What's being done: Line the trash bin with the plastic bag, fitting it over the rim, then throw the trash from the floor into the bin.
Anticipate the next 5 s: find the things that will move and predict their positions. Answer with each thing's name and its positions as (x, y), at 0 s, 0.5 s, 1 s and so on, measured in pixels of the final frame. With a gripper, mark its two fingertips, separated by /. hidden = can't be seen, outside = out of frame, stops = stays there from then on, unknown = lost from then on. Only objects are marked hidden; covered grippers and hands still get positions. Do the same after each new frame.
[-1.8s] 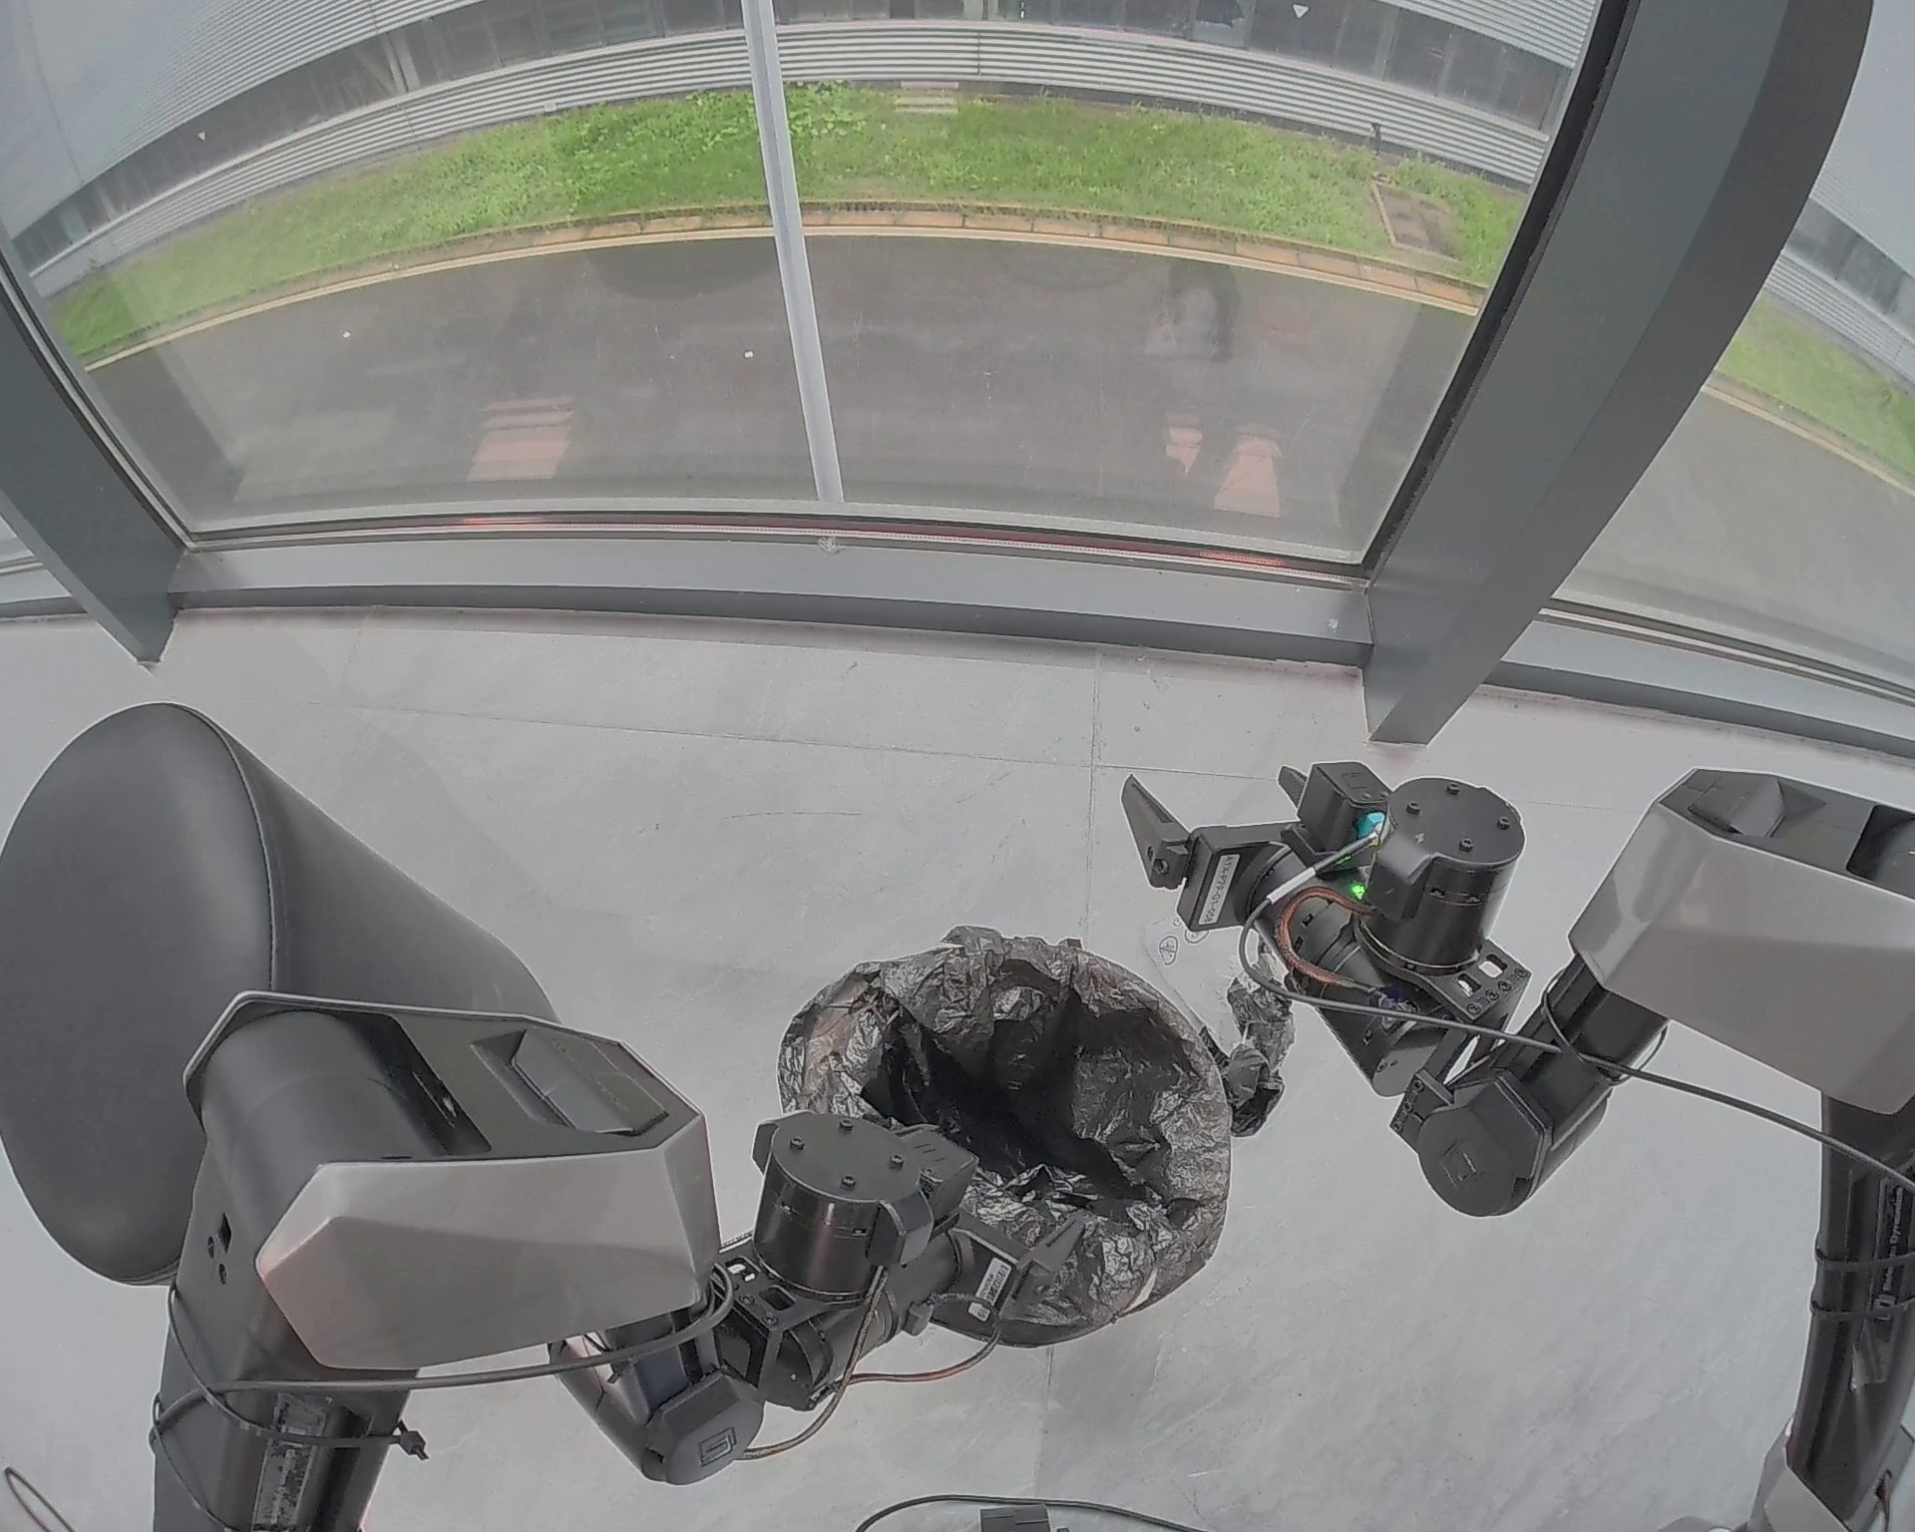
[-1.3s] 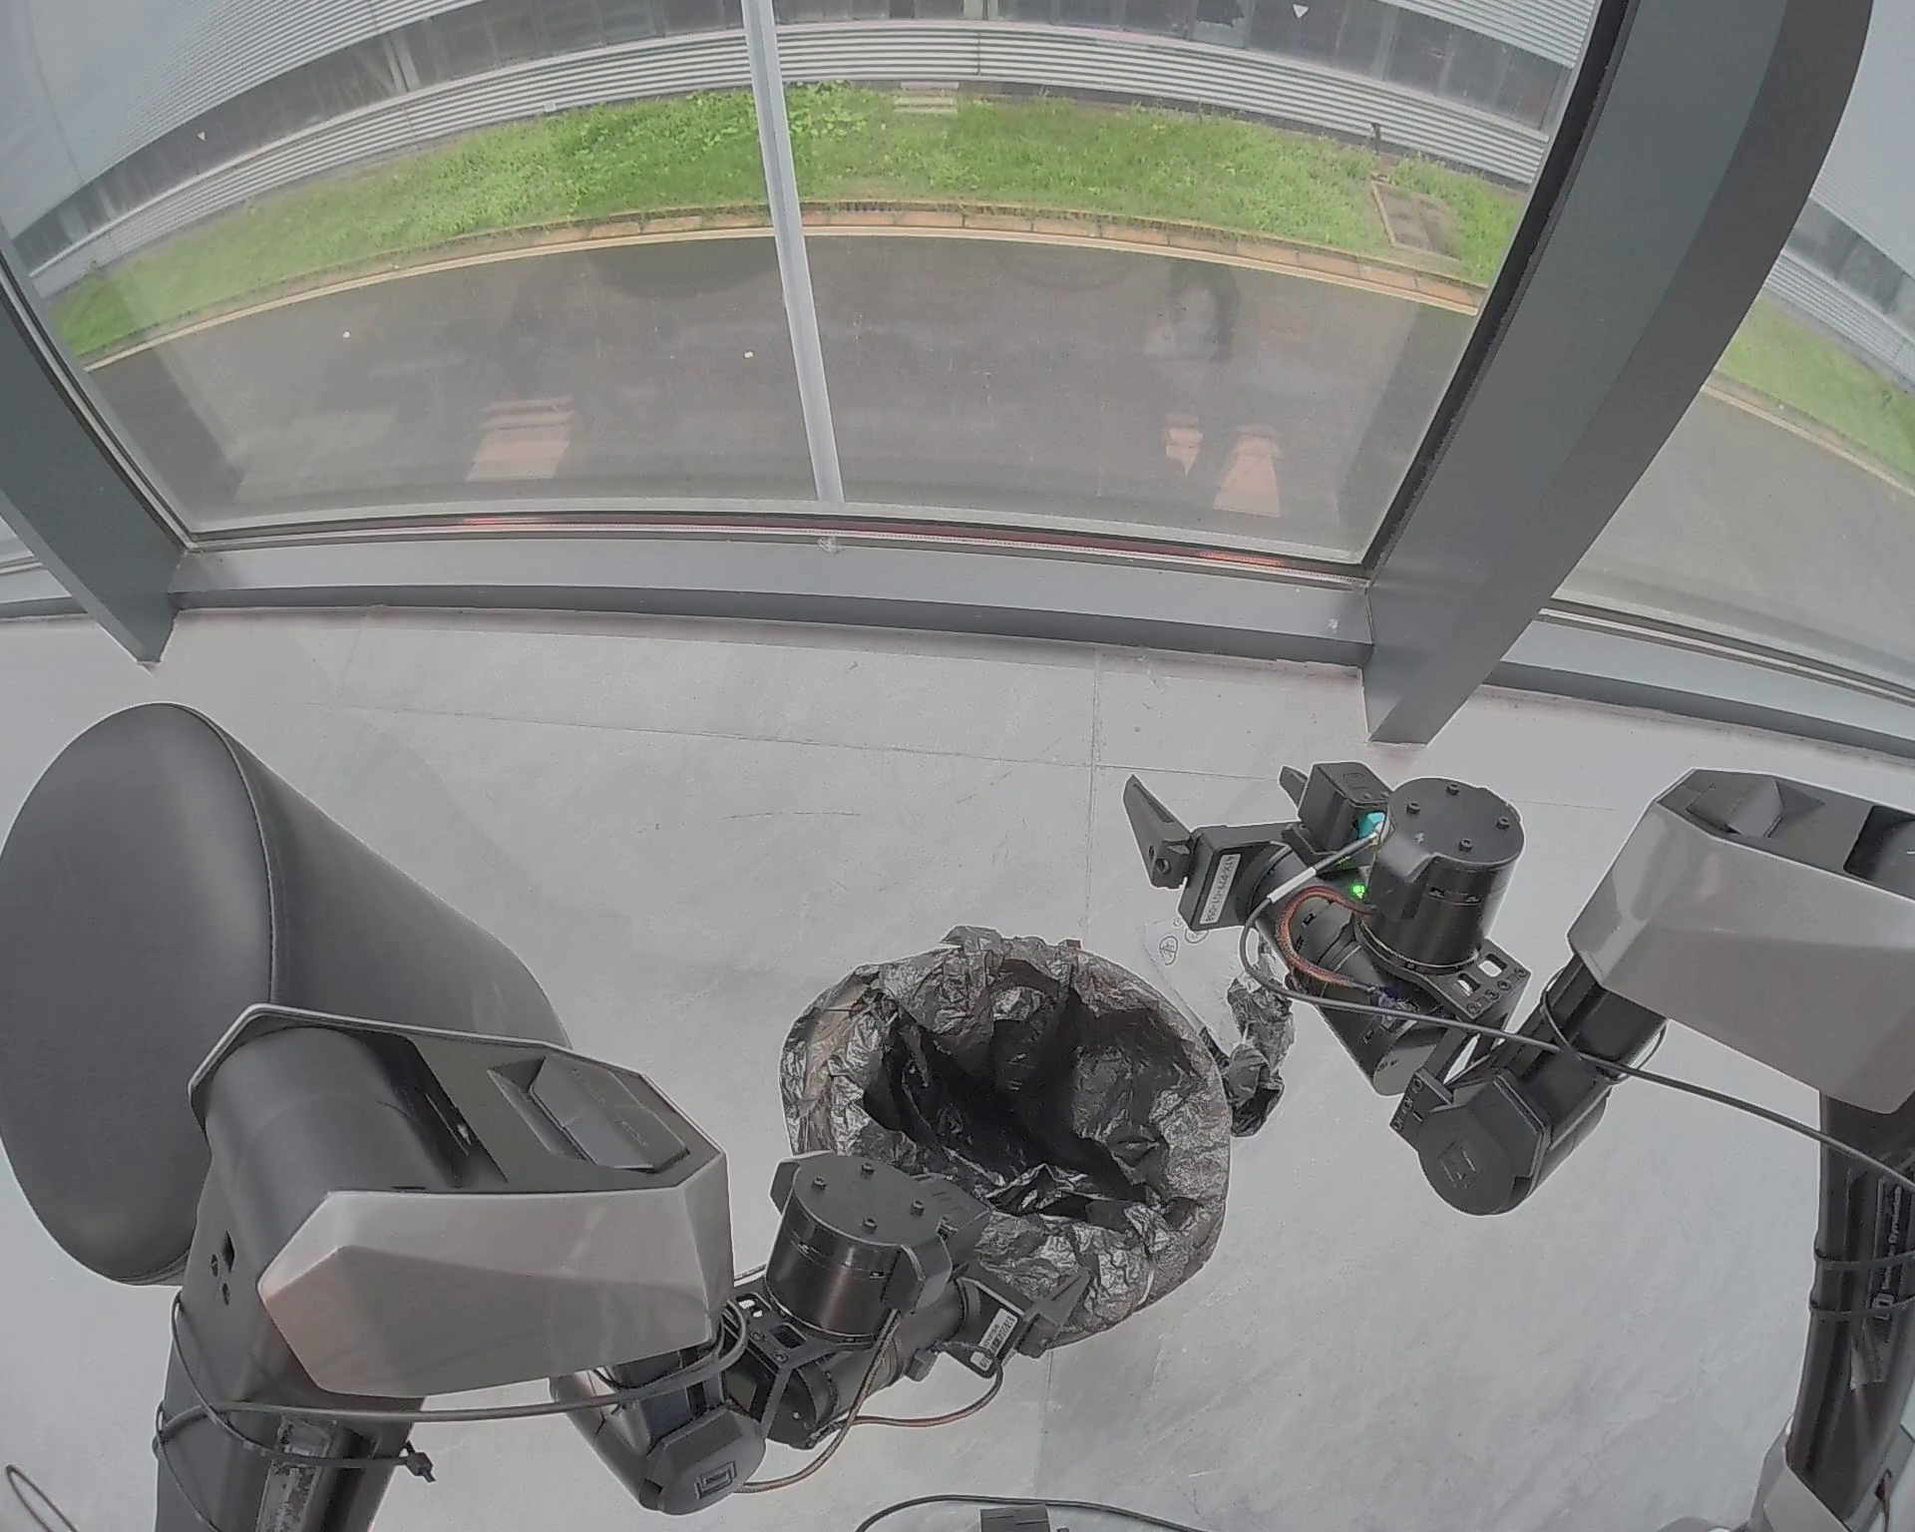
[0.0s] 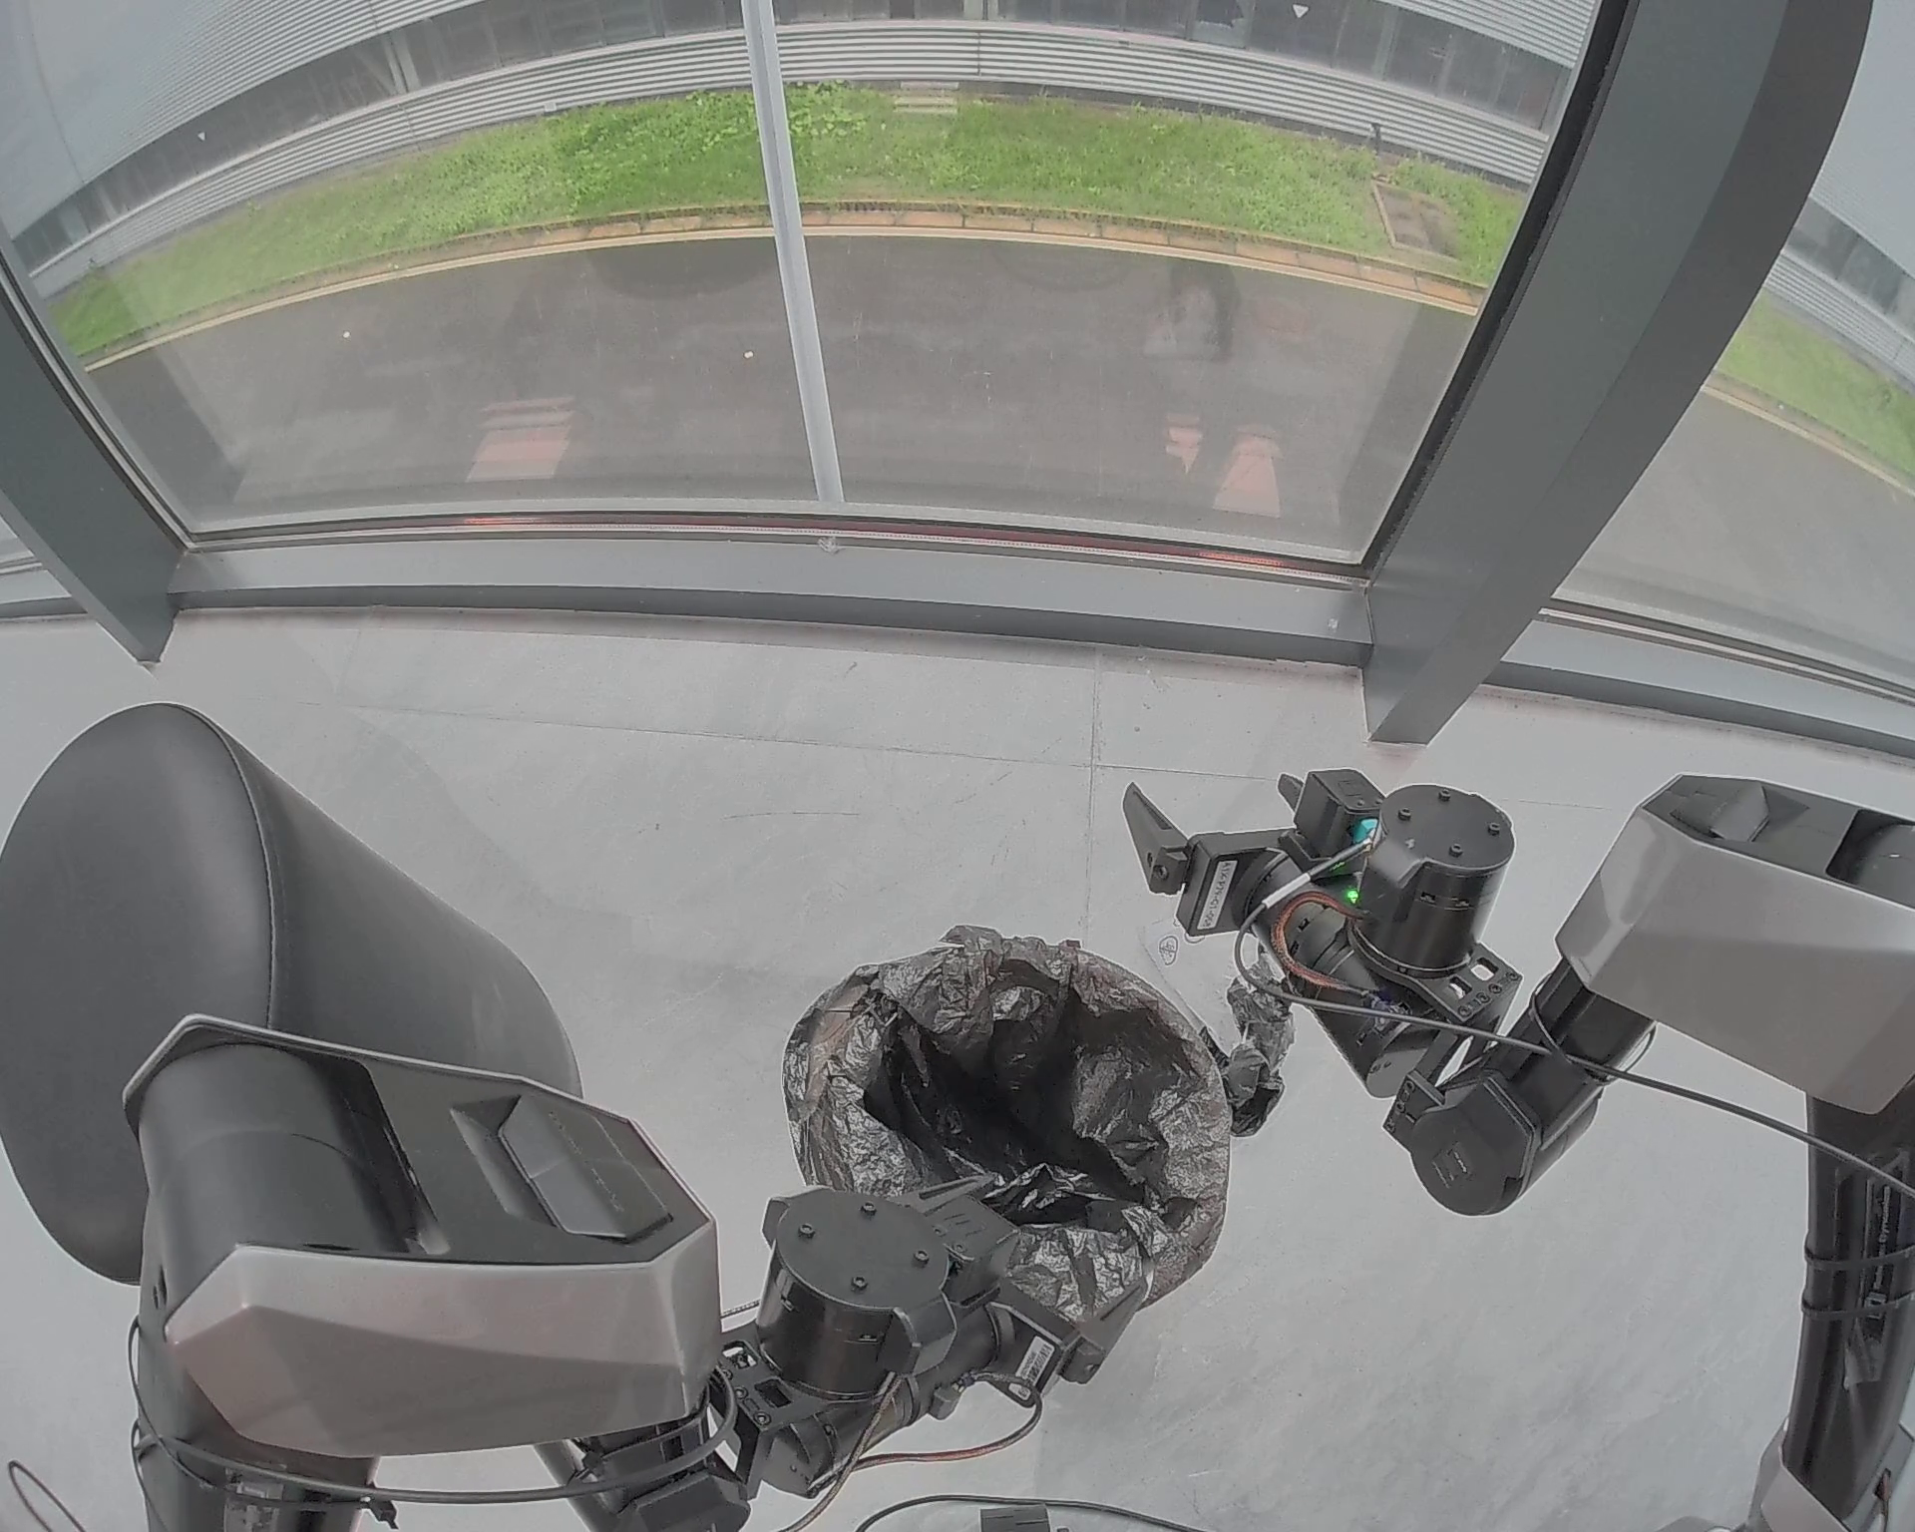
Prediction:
robot's left gripper: (989, 1202)/(1131, 1296) (979, 1240)/(1114, 1326) (986, 1297)/(1123, 1381) (1024, 1332)/(1163, 1417) (1051, 1279)/(1204, 1372) (829, 1103)/(995, 1177) (608, 907)/(758, 922) (500, 832)/(634, 828) (488, 828)/(620, 822) (503, 849)/(635, 844) (507, 855)/(639, 851)
robot's right gripper: (1137, 801)/(1280, 793) (1138, 802)/(1280, 794) (1138, 802)/(1280, 794) (1142, 798)/(1284, 791) (1137, 819)/(1278, 809) (1160, 852)/(1295, 838) (1169, 956)/(1294, 932) (1185, 920)/(1302, 899) (1155, 904)/(1271, 895) (1143, 954)/(1256, 946) (1176, 953)/(1287, 947)

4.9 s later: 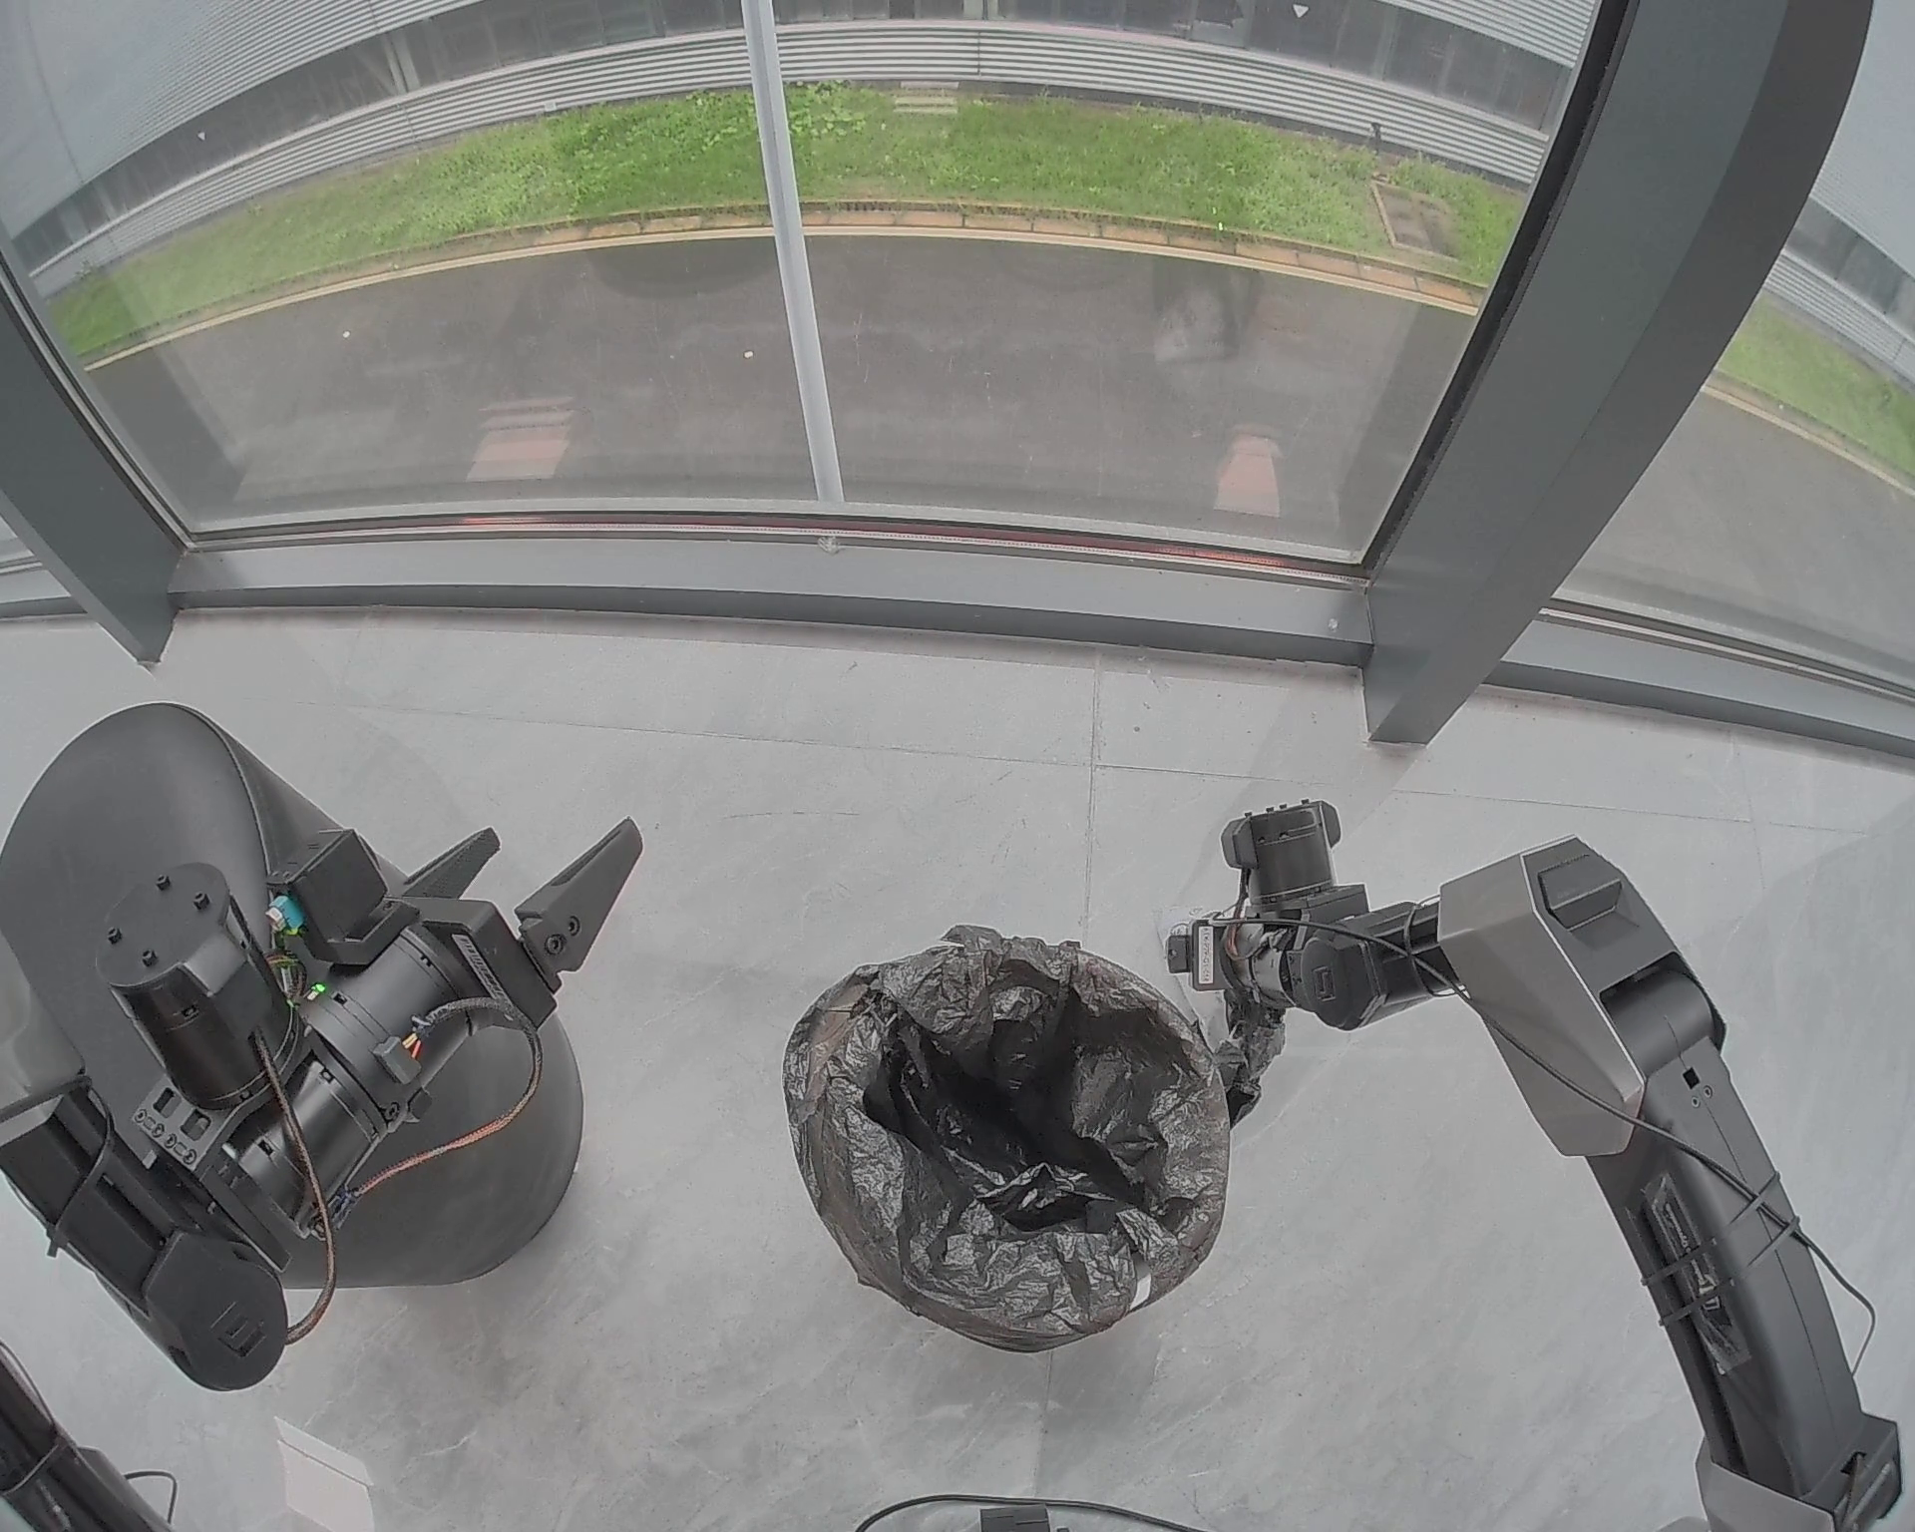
crumpled black and white plastic wrapper: (1236, 1011) (1233, 1011) (1233, 1011) (1235, 1011) (1228, 943) (1215, 830) (1203, 717) (1111, 756) (989, 920) (969, 1011) (982, 1070)
robot's right gripper: (1175, 952)/(1286, 946) (1177, 965)/(1287, 958) (1178, 974)/(1288, 967) (1229, 974)/(1239, 974) (1241, 953)/(1250, 952) (1256, 816)/(1267, 815) (1225, 662)/(1237, 661) (1121, 696)/(1135, 693) (972, 853)/(990, 849) (950, 944)/(966, 938) (979, 1018)/(994, 1013)

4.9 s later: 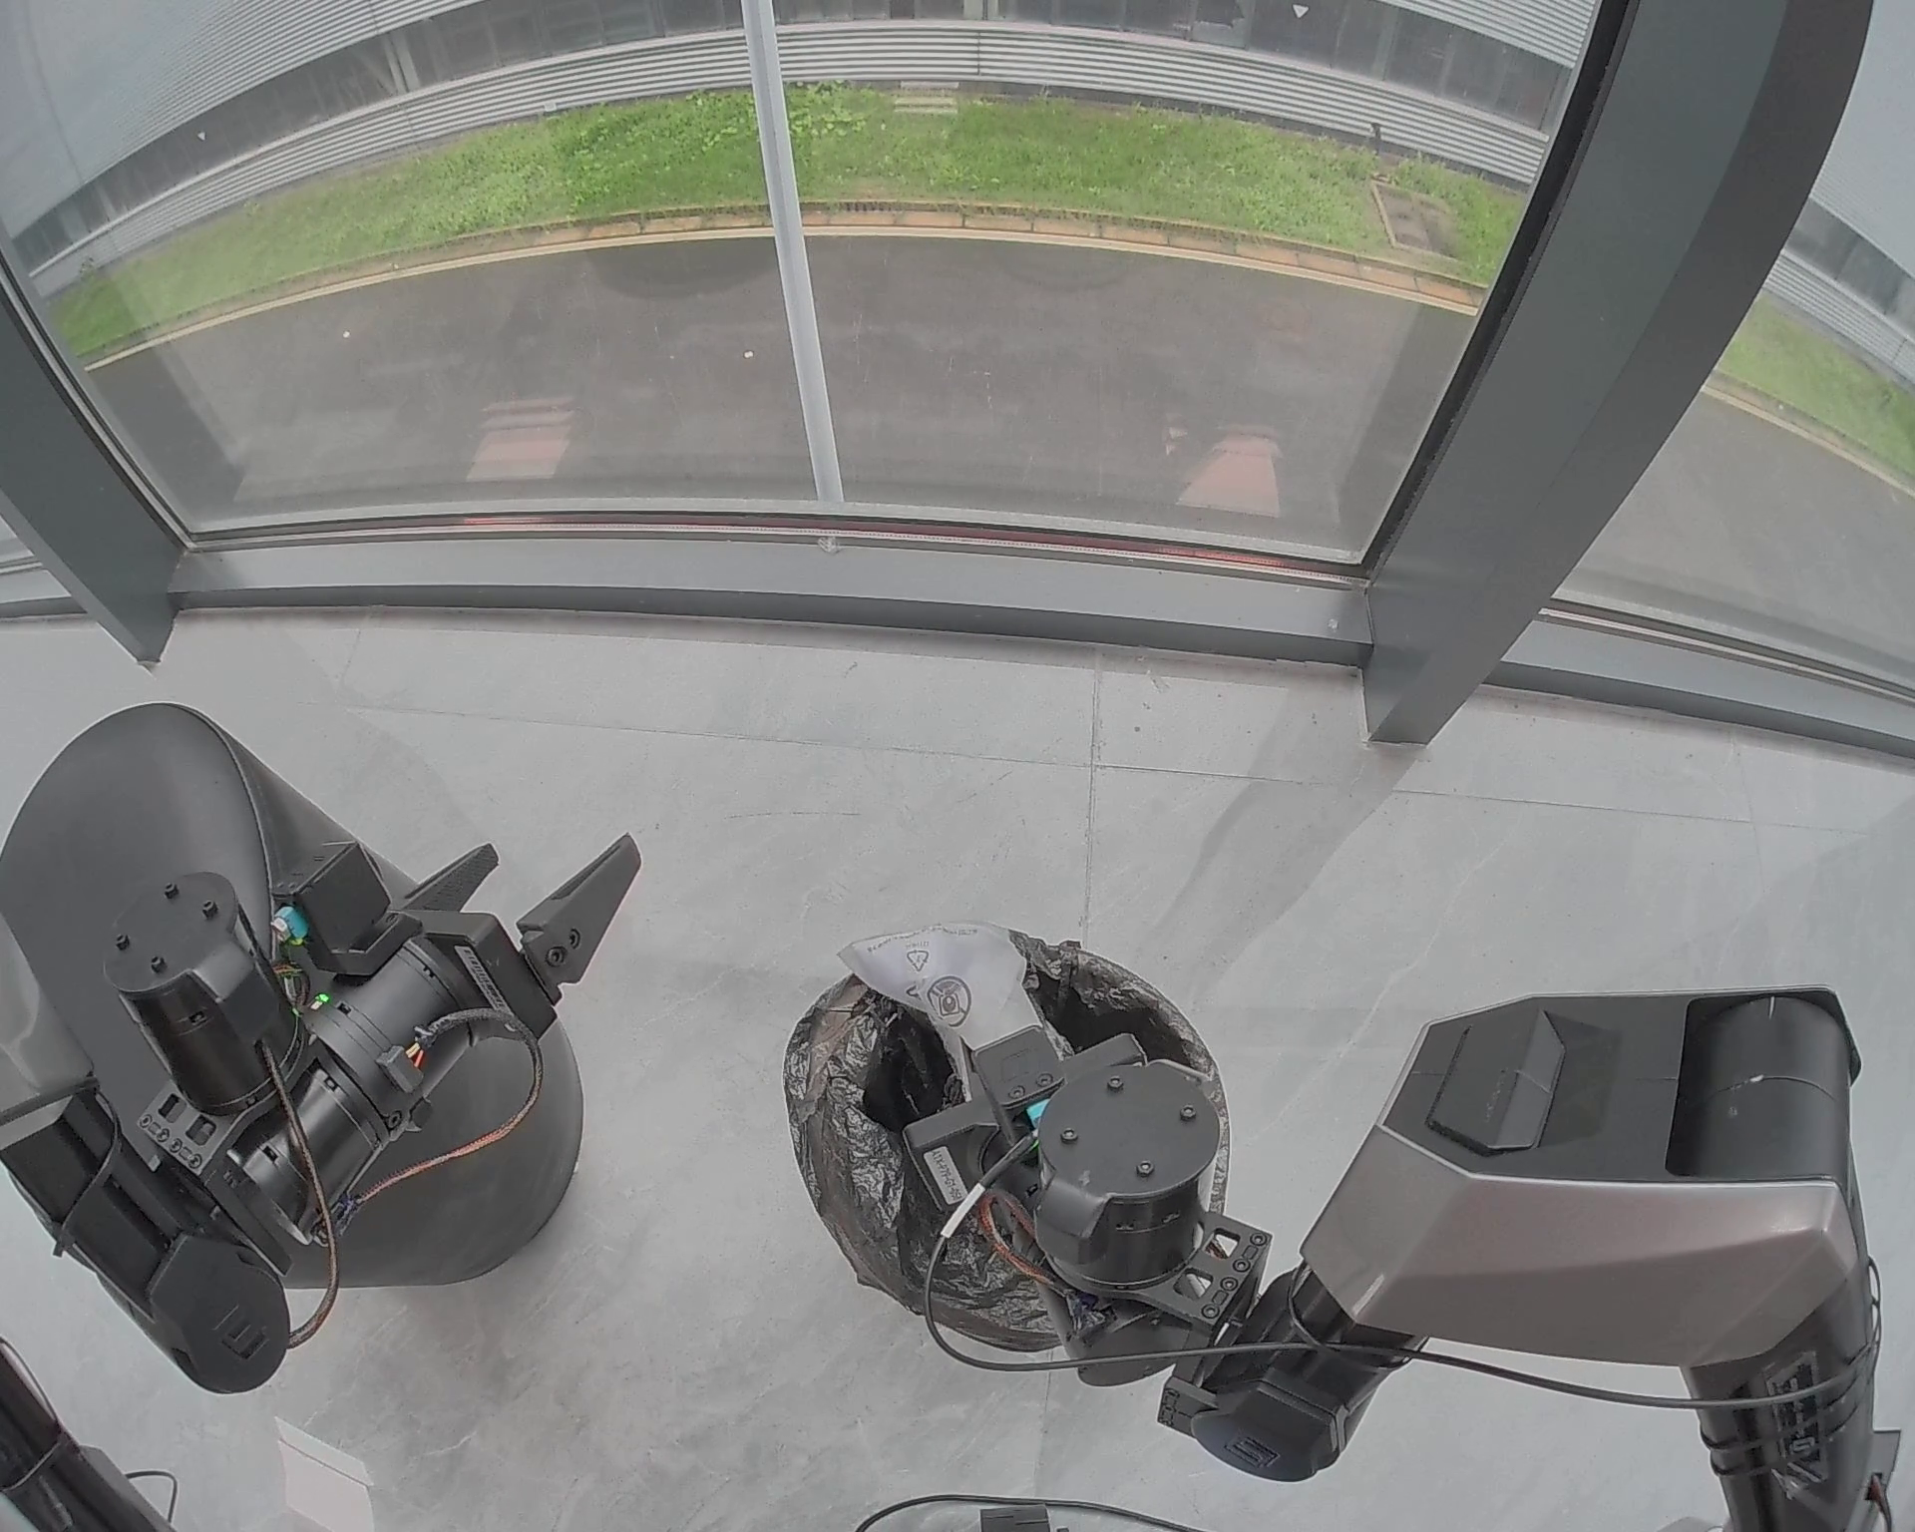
crumpled black and white plastic wrapper: (976, 1065) (1008, 1089) (1041, 1113) stops
robot's left gripper: (505, 870)/(637, 866) (508, 874)/(640, 871) (508, 875)/(641, 872) (512, 877)/(644, 874) (514, 879)/(647, 876) (520, 888)/(653, 885) (526, 897)/(657, 896) (516, 879)/(648, 876) (488, 789)/(619, 787) (435, 737)/(557, 742) (416, 752)/(577, 847)
robot's right gripper: (975, 1019)/(989, 1013) (949, 1034)/(1028, 1002) (901, 1048)/(1073, 980) (943, 1104)/(1099, 1043) (892, 1075)/(1050, 1040) (889, 1103)/(1040, 1093) (942, 1150)/(1087, 1140) (956, 1151)/(1099, 1142) (954, 1154)/(1097, 1145) (931, 1092)/(1087, 1087) (952, 964)/(1138, 967)

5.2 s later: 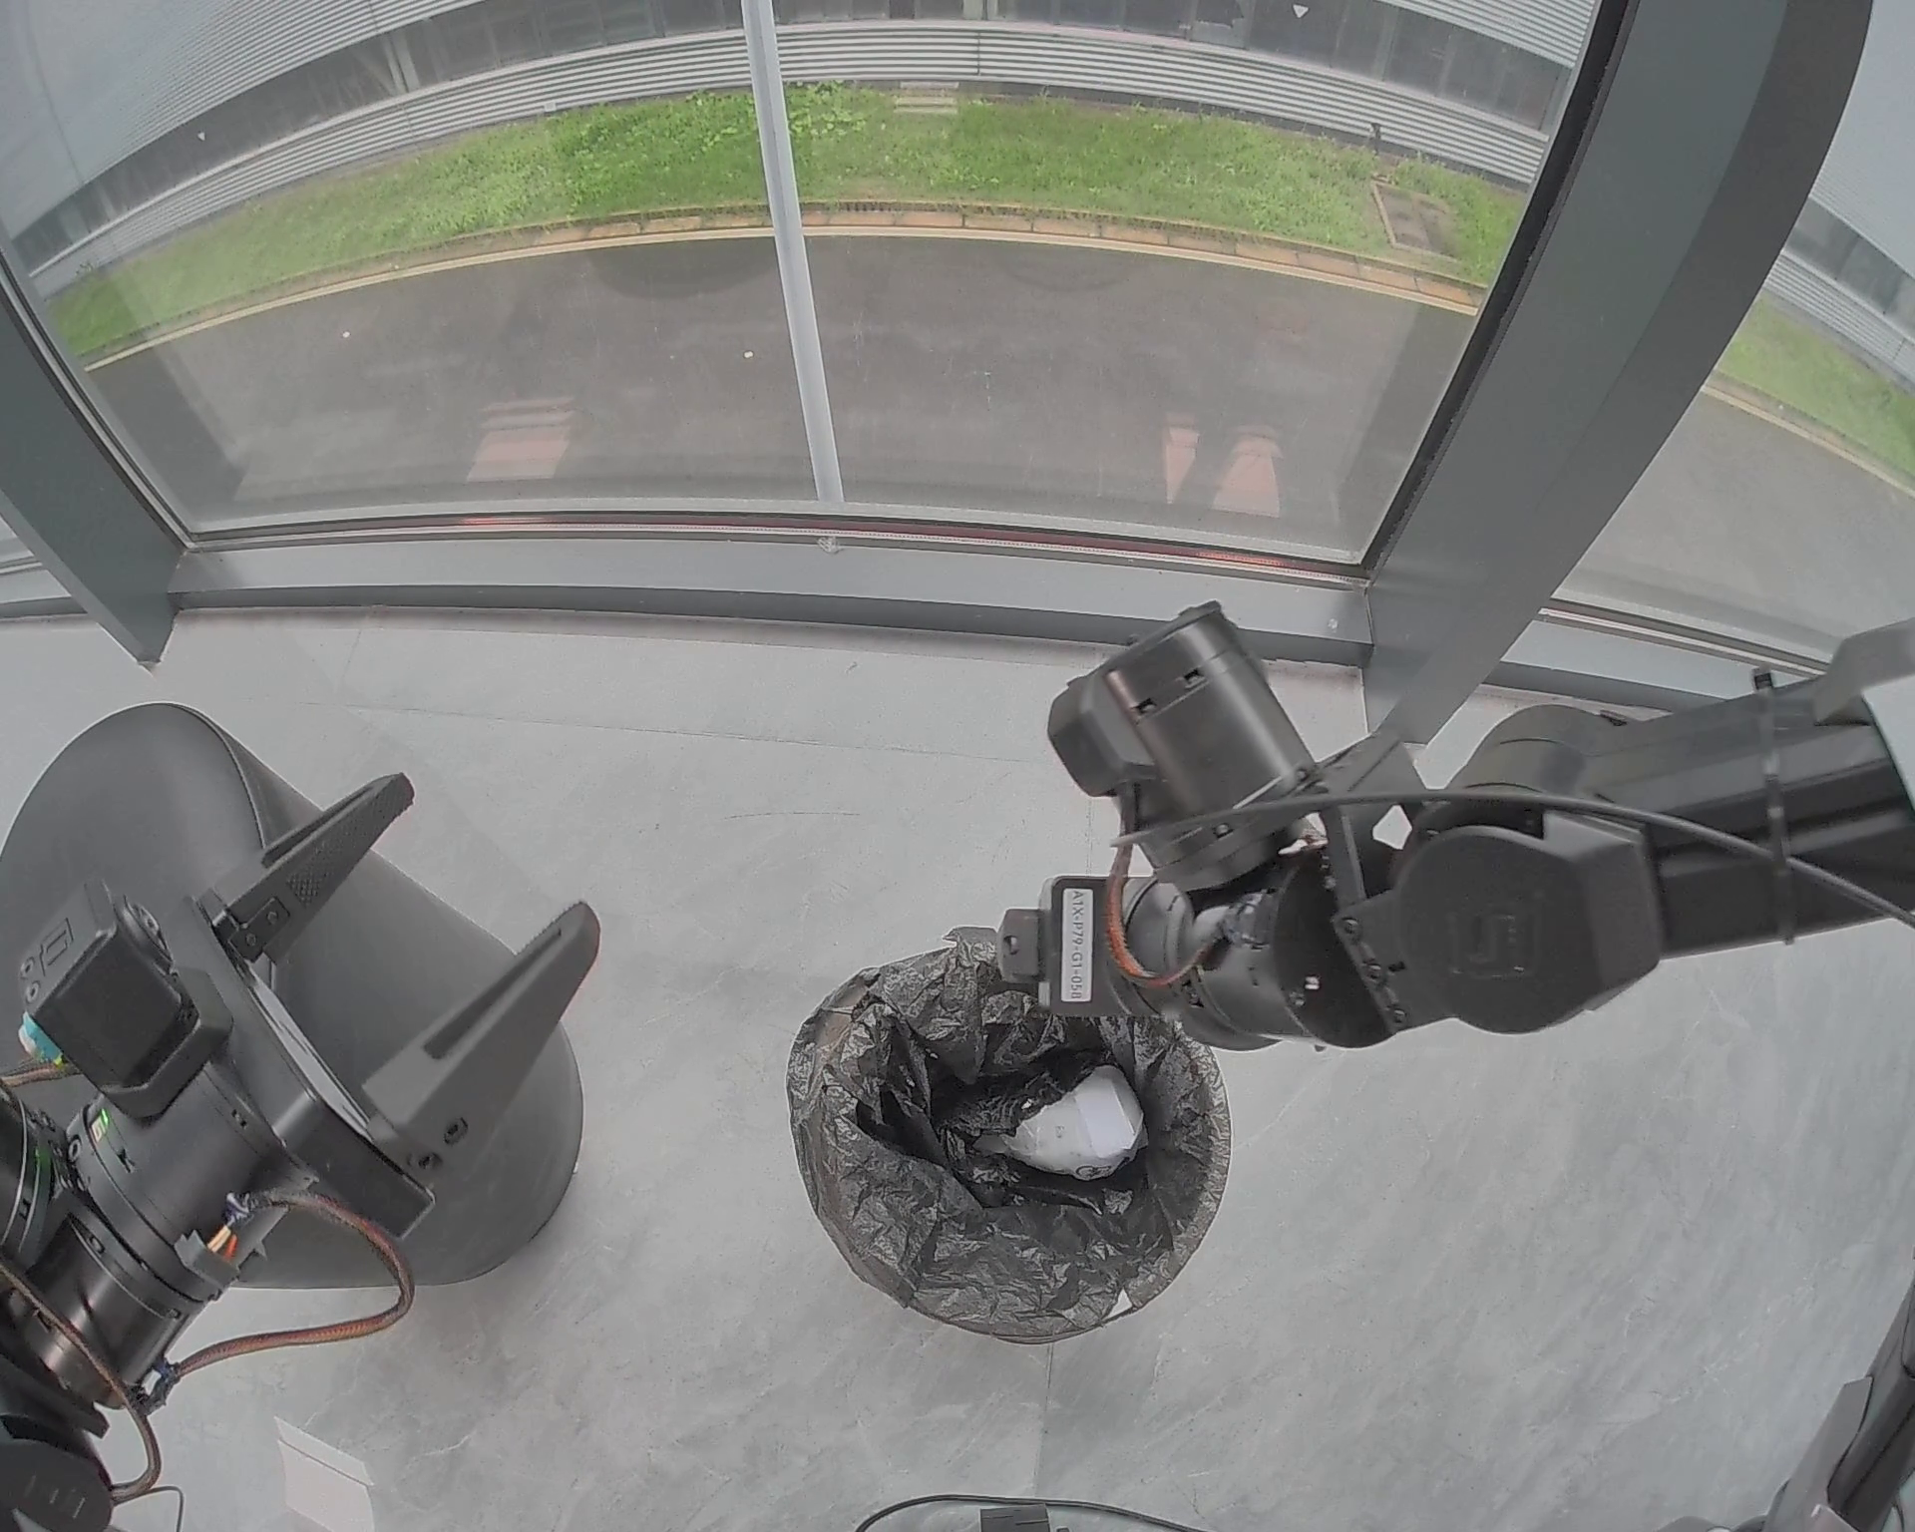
robot's left gripper: (425, 809)/(599, 940) (363, 983)/(524, 1141) (124, 978)/(266, 1077) (7, 1147)/(137, 1230) outside/(76, 1293) outside/(105, 1309) (12, 1276)/(141, 1328) outside/(129, 1330) (48, 1298)/(170, 1334) (57, 1296)/(188, 1344) (83, 1301)/(217, 1365)
robot's right gripper: (1013, 949)/(1207, 950) (1201, 844)/(1404, 850) (1592, 716)/(1746, 759) (1907, 757)/outside outside outside outside (1860, 1230)/outside (1873, 1221)/outside (1874, 1219)/outside (1859, 1231)/outside

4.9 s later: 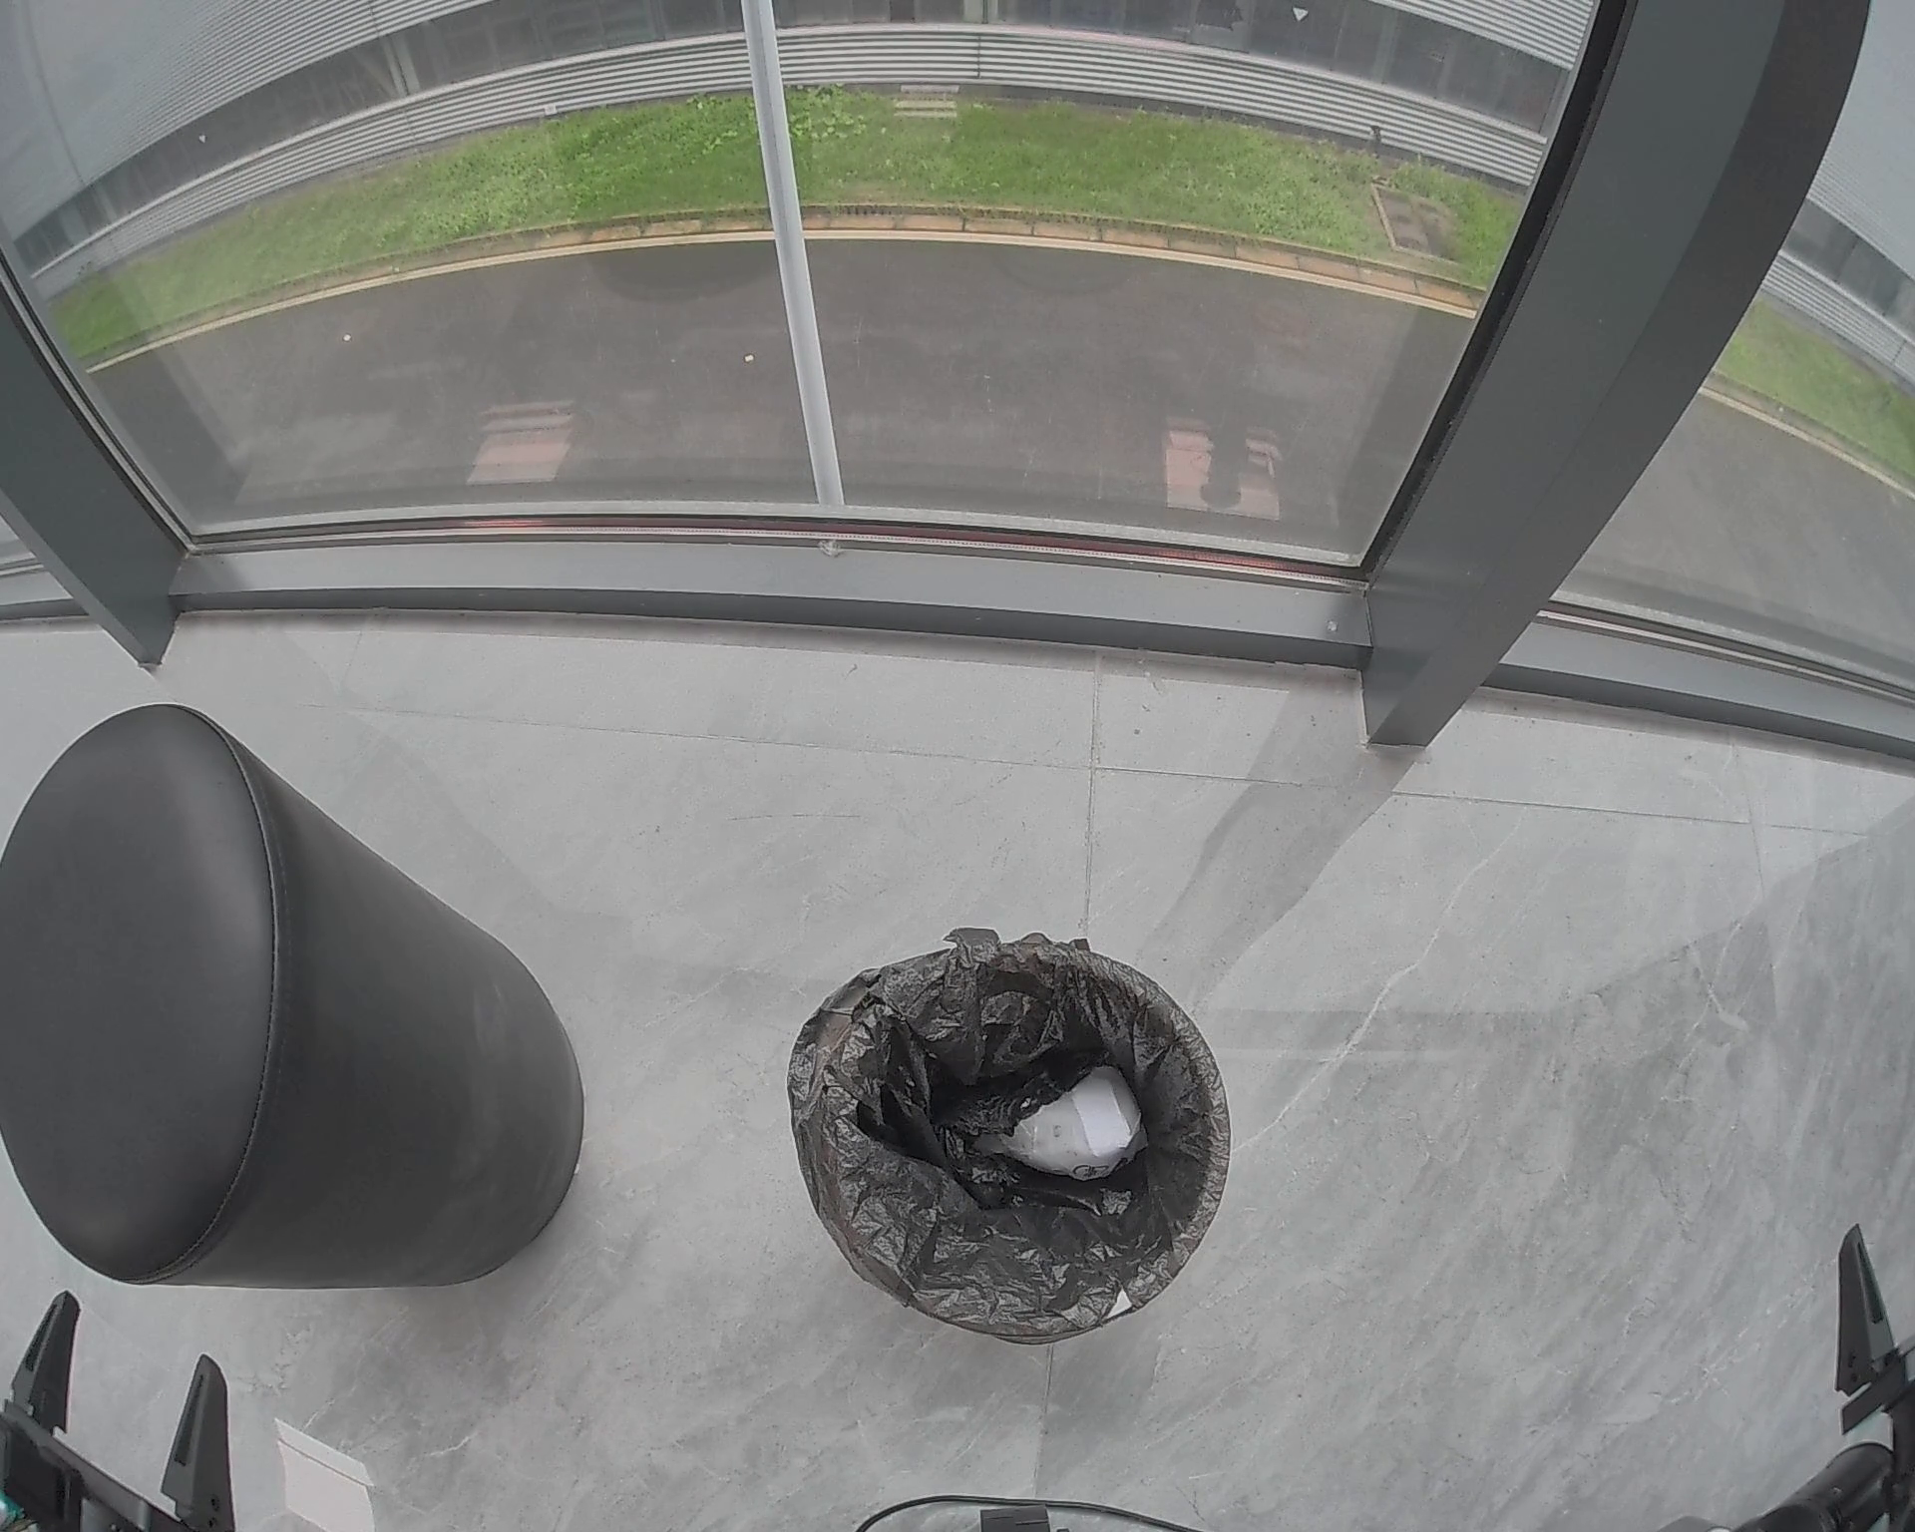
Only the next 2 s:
robot's right gripper: (1859, 1231)/outside (1845, 1244)/outside (1806, 1285)/(1908, 1213) stops

